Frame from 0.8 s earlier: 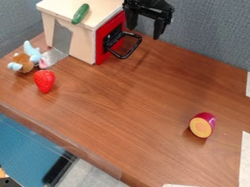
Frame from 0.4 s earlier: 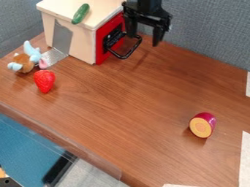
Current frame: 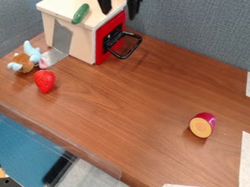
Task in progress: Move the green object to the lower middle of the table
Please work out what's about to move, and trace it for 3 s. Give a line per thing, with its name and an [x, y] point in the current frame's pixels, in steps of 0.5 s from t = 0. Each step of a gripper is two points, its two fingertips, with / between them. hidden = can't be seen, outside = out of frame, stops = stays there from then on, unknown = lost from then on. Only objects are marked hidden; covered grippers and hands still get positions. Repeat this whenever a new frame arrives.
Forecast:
green toy cucumber: [80, 14] [80, 14] [81, 14] [83, 15] [85, 23] [85, 58] [87, 96]
black robot gripper: [106, 14]/[131, 20] [78, 4]/[103, 7] [76, 9]/[97, 13] [80, 12]/[94, 17] [83, 20]/[92, 23] [85, 53]/[94, 58] [89, 92]/[97, 97]

